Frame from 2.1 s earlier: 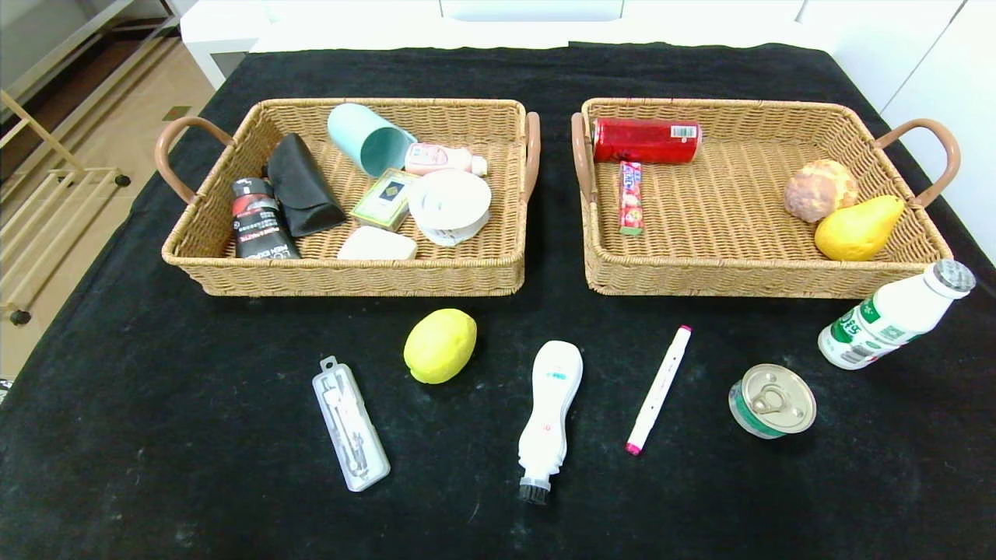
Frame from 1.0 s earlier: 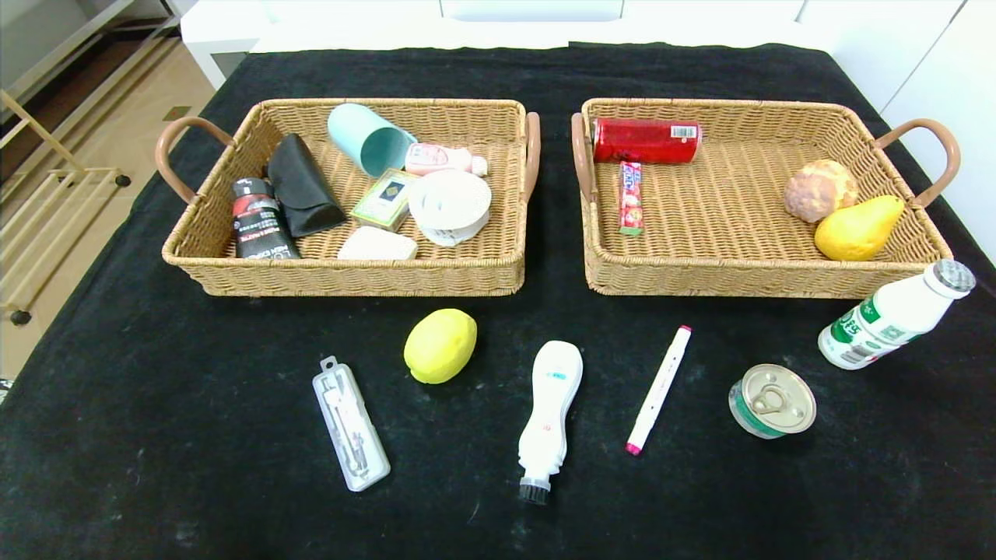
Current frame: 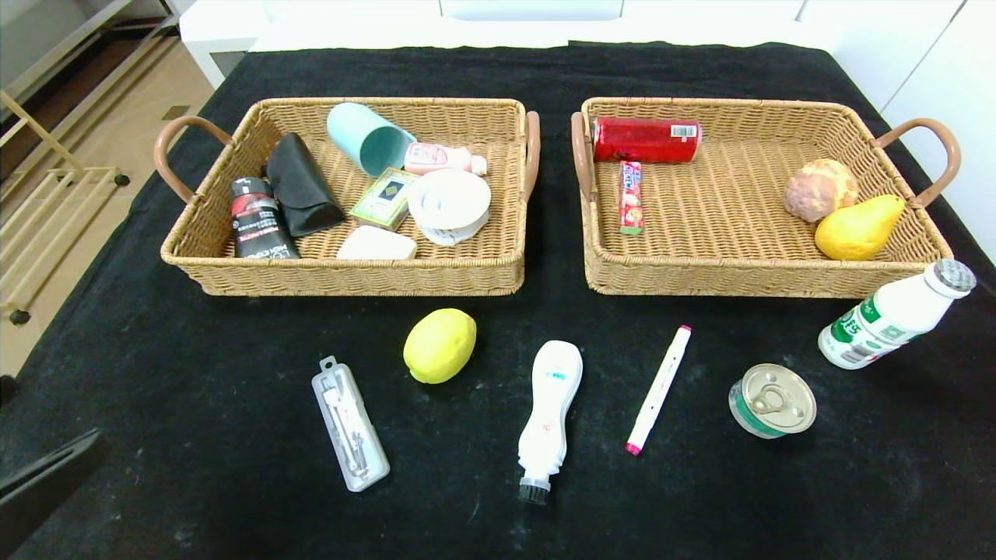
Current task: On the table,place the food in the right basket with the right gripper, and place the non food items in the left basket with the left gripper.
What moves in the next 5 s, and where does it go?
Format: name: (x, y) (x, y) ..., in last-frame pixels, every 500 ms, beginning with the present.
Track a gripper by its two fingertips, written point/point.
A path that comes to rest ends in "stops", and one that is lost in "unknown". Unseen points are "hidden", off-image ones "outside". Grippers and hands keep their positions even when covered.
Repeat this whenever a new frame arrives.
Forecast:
robot's left gripper: (20, 380)/(105, 437) (187, 292)/(266, 330) (245, 277)/(320, 312) (257, 283)/(331, 319) (255, 281)/(329, 316) (258, 282)/(333, 321) (252, 276)/(328, 316) (248, 275)/(324, 315) stops
robot's right gripper: outside (913, 328)/(980, 312) (872, 328)/(939, 309) (888, 343)/(954, 320) outside (937, 333)/outside (880, 331)/(981, 341) (870, 302)/(967, 317) (857, 294)/(943, 307) (870, 300)/(917, 307) (870, 301)/(916, 308)

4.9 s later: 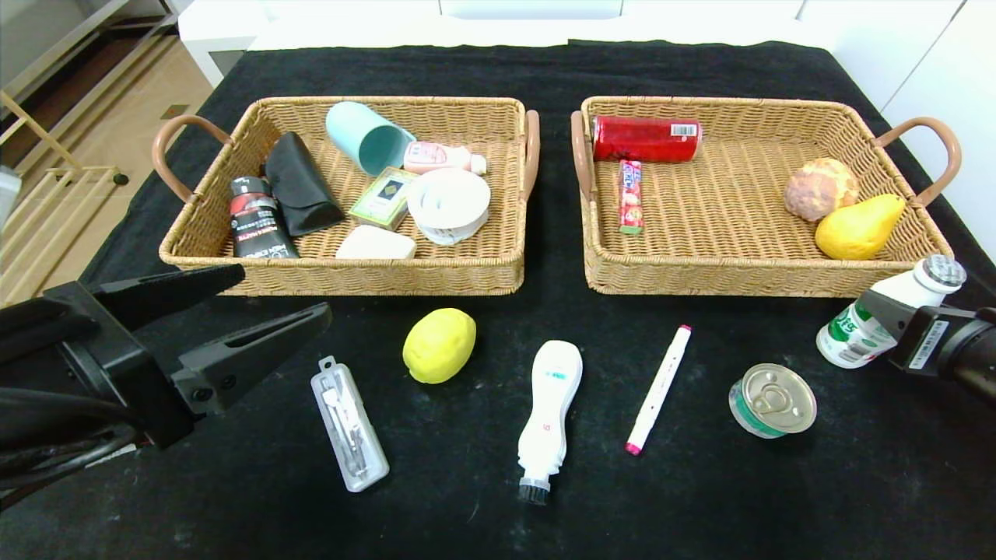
white drink bottle with green label: (889, 313) (902, 329) (926, 266) (871, 190) (798, 152) (760, 144) (741, 154) (733, 163) stops
robot's right gripper: (869, 301)/(915, 308) (877, 321)/(924, 325) (916, 241)/(964, 246) (849, 170)/(895, 176) (778, 136)/(820, 142) (745, 130)/(785, 136) (729, 141)/(766, 146) (719, 154)/(754, 158) (712, 148)/(769, 155) (739, 149)/(814, 156) (789, 201)/(878, 204)

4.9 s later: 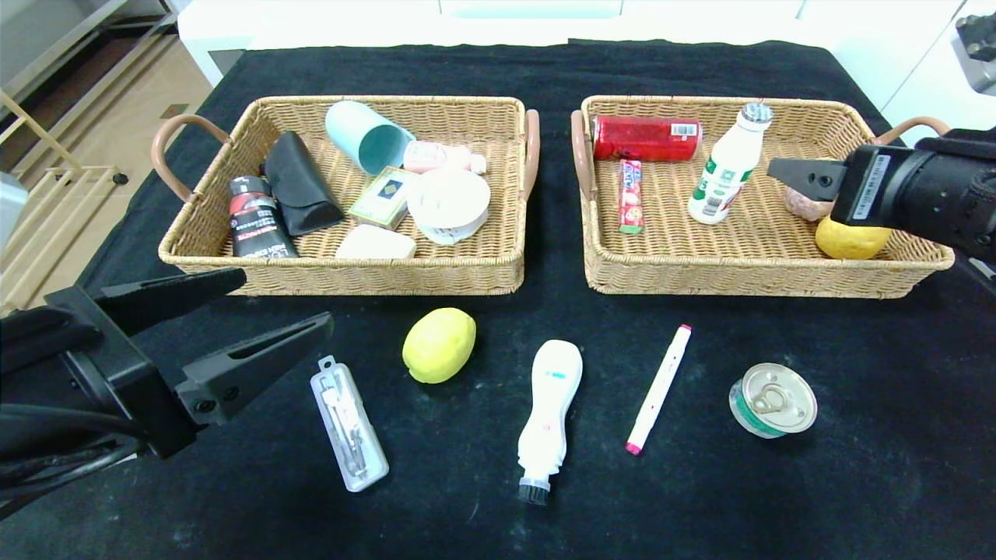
robot's right gripper: (778, 171)/(863, 178) (815, 254)/(909, 251) (837, 316)/(935, 319) (802, 364)/(899, 366) (771, 379)/(867, 380) (750, 370)/(849, 372) (727, 369)/(824, 376) (727, 376)/(823, 384) (725, 385)/(821, 394) (735, 393)/(805, 400) (738, 396)/(803, 403)

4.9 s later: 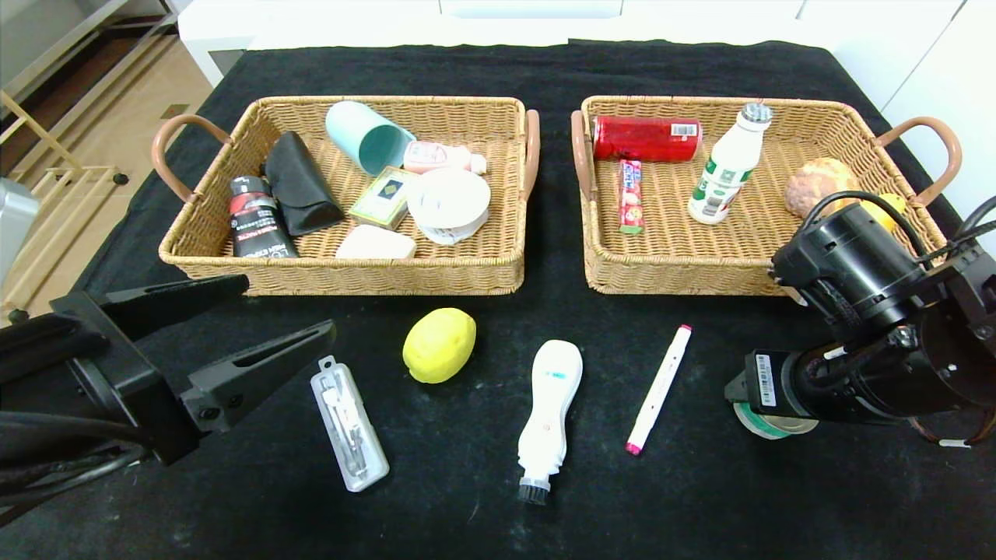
small tin can with green label: (777, 401) (787, 392) (795, 369) (783, 305) (735, 250) (688, 214) (661, 205) (652, 220) (644, 234) stops
robot's right gripper: (738, 396)/(803, 402) (740, 396)/(805, 402) (760, 363)/(828, 363) (743, 298)/(811, 296) (693, 249)/(757, 243) (650, 211)/(710, 207) (629, 180)/(686, 181) (626, 185)/(681, 185) (621, 186)/(687, 186) (617, 181)/(694, 182) (624, 196)/(710, 194)

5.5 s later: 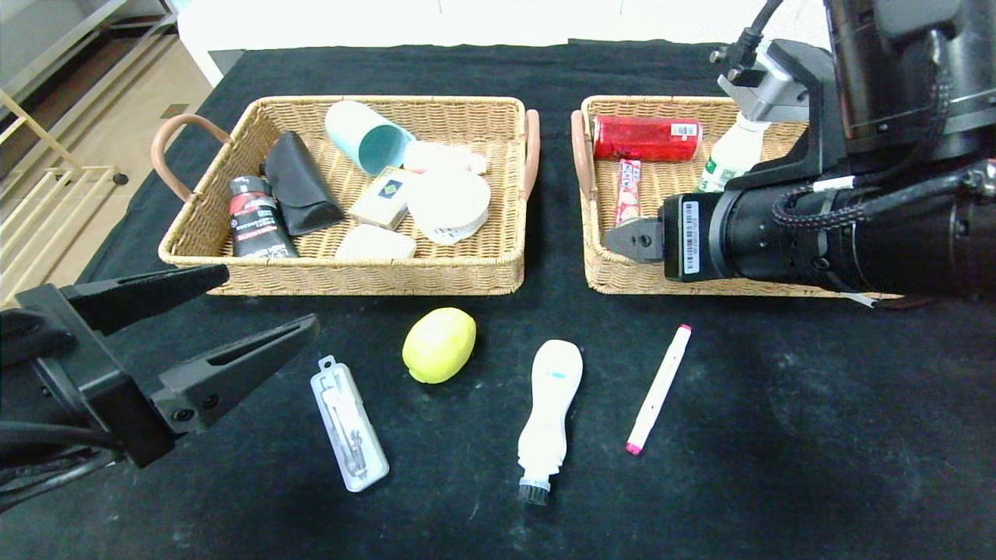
white bottle with black brush tip: (548, 417) (548, 417) (548, 417) (548, 417) (548, 417) (548, 417) (548, 417) (552, 417) hidden (552, 398) (536, 329)
robot's left gripper: (228, 274)/(308, 327) (228, 276)/(309, 328) (226, 277)/(309, 331) (226, 279)/(309, 334) (233, 286)/(317, 344) stops
robot's right gripper: (613, 239)/(709, 234) (581, 280)/(680, 264) (569, 349)/(669, 310) (569, 390)/(665, 342) (536, 389)/(632, 348) (515, 395)/(608, 366) (508, 404)/(597, 376) (532, 403)/(571, 390) (534, 402)/(570, 390) (535, 393)/(572, 383) (509, 320)/(548, 311)

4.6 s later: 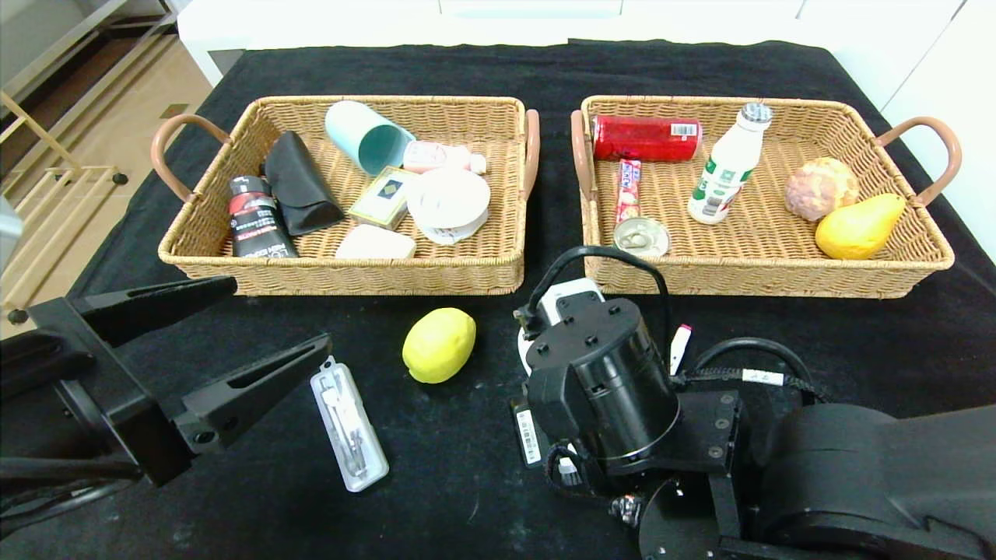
white bottle with black brush tip: (552, 398) (532, 312) (513, 213) (508, 167) (496, 154) (486, 166) (443, 210) (408, 239) stops
robot's left gripper: (236, 285)/(320, 346) (234, 285)/(319, 344) (232, 283)/(318, 342) (232, 283)/(318, 342) (229, 278)/(315, 338) (229, 279)/(315, 338) (229, 279)/(315, 339) (227, 277)/(313, 336) (221, 273)/(309, 333) (214, 269)/(302, 331) (211, 269)/(300, 331)
robot's right gripper: (533, 384)/(570, 374) (505, 305)/(544, 296) (486, 208)/(528, 205) (492, 171)/(531, 171) (467, 144)/(506, 146) (461, 158)/(503, 159) (440, 160)/(518, 161) (447, 171)/(540, 168) (518, 221)/(615, 205) (605, 275)/(705, 261) (643, 304)/(746, 313)

